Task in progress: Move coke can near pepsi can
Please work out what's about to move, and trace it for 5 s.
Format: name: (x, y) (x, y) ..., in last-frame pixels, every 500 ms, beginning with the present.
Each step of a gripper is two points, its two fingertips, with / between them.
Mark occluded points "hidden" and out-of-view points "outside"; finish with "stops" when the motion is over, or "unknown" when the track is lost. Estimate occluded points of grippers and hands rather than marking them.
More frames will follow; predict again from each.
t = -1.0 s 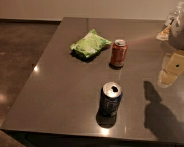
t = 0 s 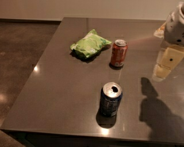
red coke can: (119, 53) (119, 53) (119, 53) (119, 53) (119, 53) (119, 53) (119, 53) (119, 53) (121, 54) (121, 59) (119, 67)
robot gripper: (157, 80)/(155, 34) (143, 69)/(150, 32) (135, 61)/(147, 30) (128, 58)/(141, 29) (120, 57)/(134, 30) (116, 57)/(128, 33) (112, 57)/(120, 37) (113, 53)/(118, 42) (115, 53)/(118, 43) (115, 59)/(116, 46) (115, 68)/(112, 53)

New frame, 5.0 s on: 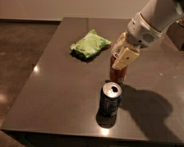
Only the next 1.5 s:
red coke can: (119, 67) (120, 73) (122, 77) (123, 80)
robot gripper: (115, 68)/(112, 53) (118, 75)/(113, 59) (122, 80)/(114, 64) (124, 83)/(114, 66)

